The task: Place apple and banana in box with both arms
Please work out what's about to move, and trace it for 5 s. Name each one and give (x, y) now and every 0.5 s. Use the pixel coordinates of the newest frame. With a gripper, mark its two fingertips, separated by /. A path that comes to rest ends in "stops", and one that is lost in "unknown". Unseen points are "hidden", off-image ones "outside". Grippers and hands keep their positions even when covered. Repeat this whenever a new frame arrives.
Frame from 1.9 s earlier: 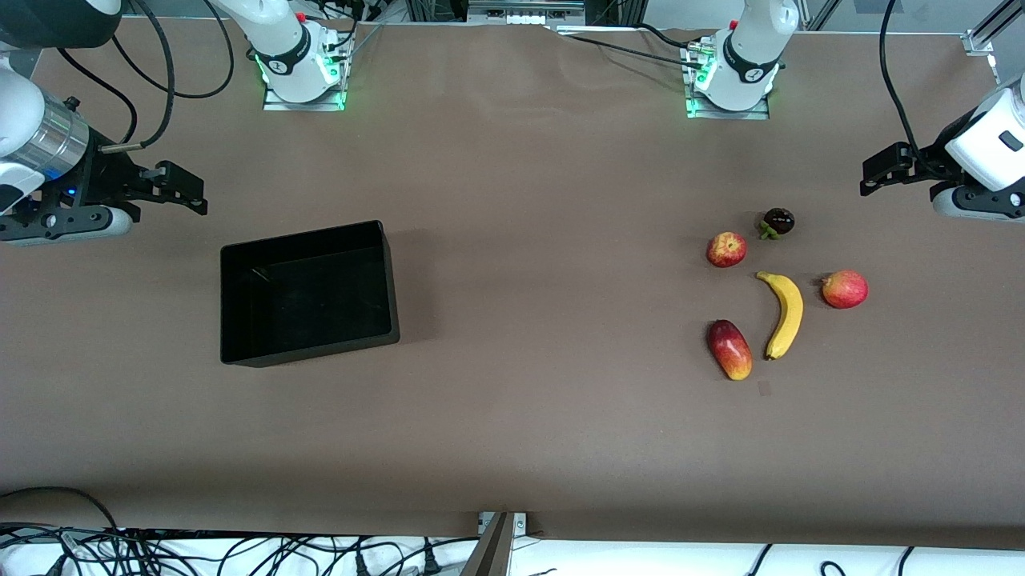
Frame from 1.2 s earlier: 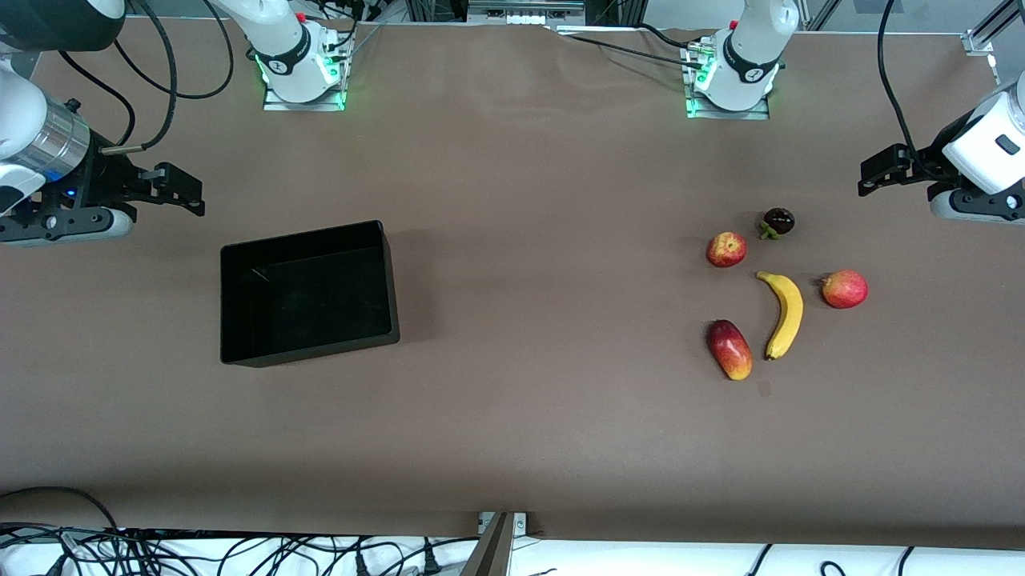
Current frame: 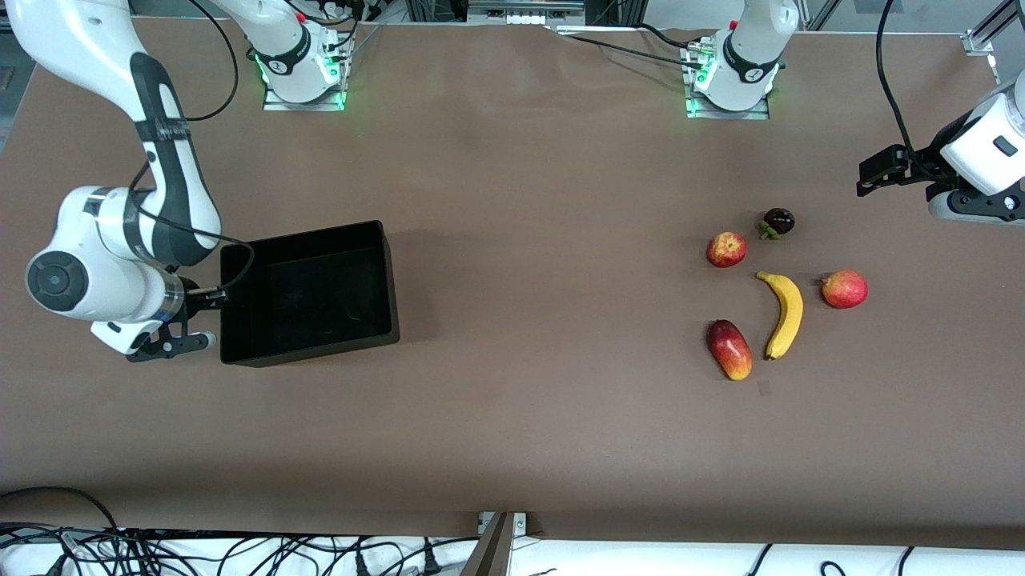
black box: (309, 294) (309, 295) (323, 301) (417, 310) (533, 310) (590, 298) (603, 292) stops
robot's left gripper: (861, 191)/(924, 195) (862, 191)/(927, 195) (865, 191)/(930, 195) (872, 193)/(938, 196) (872, 195)/(938, 197) (849, 198)/(910, 200) (817, 205)/(872, 209) (771, 212)/(819, 219) (751, 217)/(797, 225) (722, 227)/(765, 238) (707, 244)/(746, 254)
robot's right gripper: (193, 309)/(239, 301) (219, 305)/(239, 302) (235, 306)/(237, 306) (333, 306)/(335, 306) (450, 297)/(452, 298) (512, 285)/(514, 285) (524, 277)/(527, 277) (511, 286)/(538, 287) (394, 290)/(448, 295) (247, 262)/(306, 265) (184, 237)/(243, 239)

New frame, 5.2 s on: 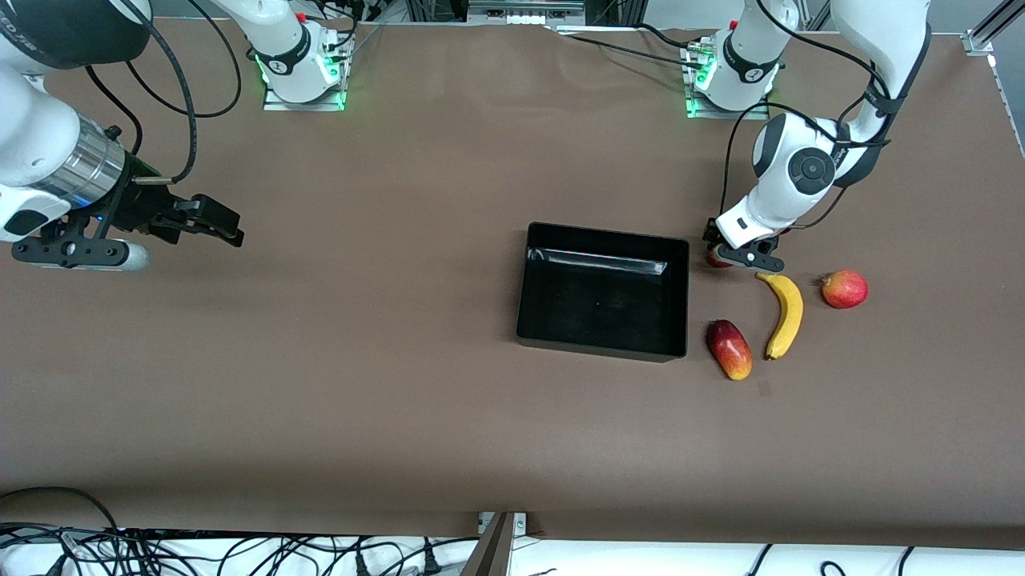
red apple: (727, 250) (752, 238) hidden hidden hidden (649, 267) stops
yellow banana: (785, 314) (785, 314) (785, 314) (785, 314) (785, 314) (785, 314) (785, 314) (785, 314) (784, 310) (767, 297) (740, 282)
robot's left gripper: (711, 246)/(739, 254) (737, 236)/(767, 243) (709, 228)/(742, 232) (643, 270)/(673, 269) (629, 268)/(659, 266) (631, 272)/(673, 269) (726, 269)/(777, 267) (796, 305)/(841, 319) (778, 307)/(800, 316) (791, 305)/(807, 311) (740, 279)/(759, 281)
robot's right gripper: (179, 238)/(238, 241) (161, 241)/(223, 245) (178, 235)/(238, 239) (178, 235)/(239, 239) (178, 239)/(239, 240) (180, 241)/(241, 240) (140, 236)/(203, 238) (134, 214)/(198, 215) (158, 245)/(223, 245) (161, 255)/(224, 256) (159, 254)/(222, 257)

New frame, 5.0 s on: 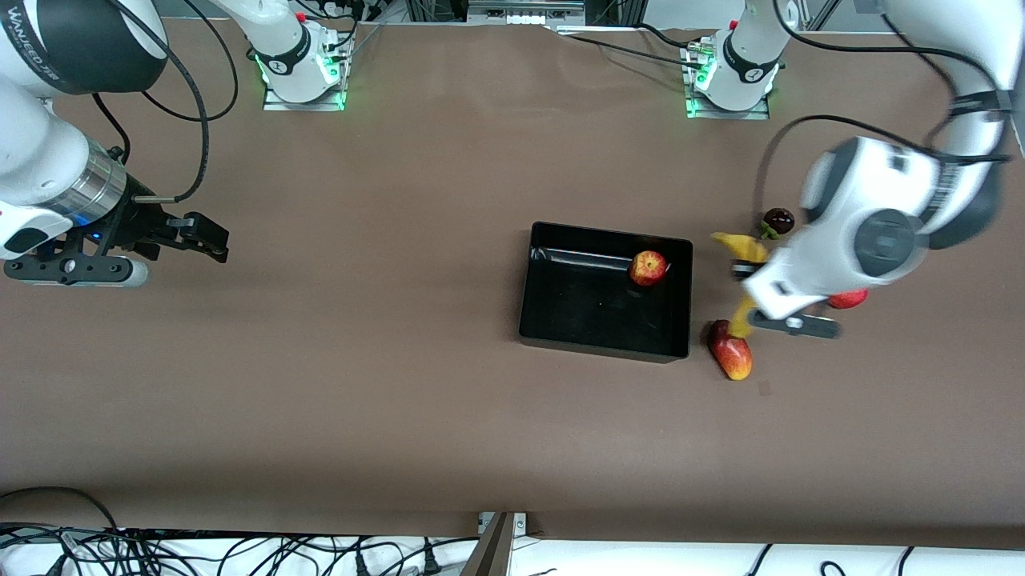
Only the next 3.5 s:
yellow banana: (746, 282) (621, 285) (588, 283) stops
robot's left gripper: (749, 279)/(767, 282) (619, 279)/(636, 281) (587, 277)/(603, 277) (601, 292)/(644, 289) (663, 259)/(717, 263) (771, 224)/(835, 232) (868, 191)/(936, 195) (835, 182)/(901, 183)

